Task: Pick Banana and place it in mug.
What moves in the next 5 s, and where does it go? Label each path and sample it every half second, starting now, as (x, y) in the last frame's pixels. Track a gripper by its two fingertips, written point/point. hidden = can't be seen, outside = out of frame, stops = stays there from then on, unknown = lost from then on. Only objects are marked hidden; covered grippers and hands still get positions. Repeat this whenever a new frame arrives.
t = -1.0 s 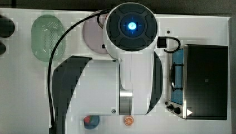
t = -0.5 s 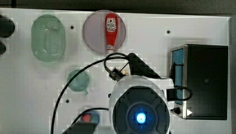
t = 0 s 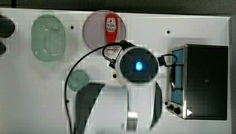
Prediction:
peeled yellow toy banana: (122, 78) hidden hidden hidden hidden hidden hidden hidden (72, 83) (71, 79) hidden
gripper: (139, 78)/(119, 67) (134, 80)/(117, 80) (131, 70)/(116, 74) (128, 82)/(116, 86) (126, 82)/(121, 84) (130, 75)/(124, 77) (135, 73)/(126, 74) (99, 79)/(91, 80) (65, 89)/(58, 88) (73, 84)/(65, 81) (82, 87)/(68, 82)

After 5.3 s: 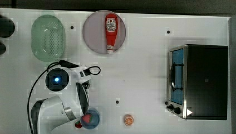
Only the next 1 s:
gripper: (84, 84)/(68, 79) (93, 80)/(74, 70) (143, 79)/(124, 60)

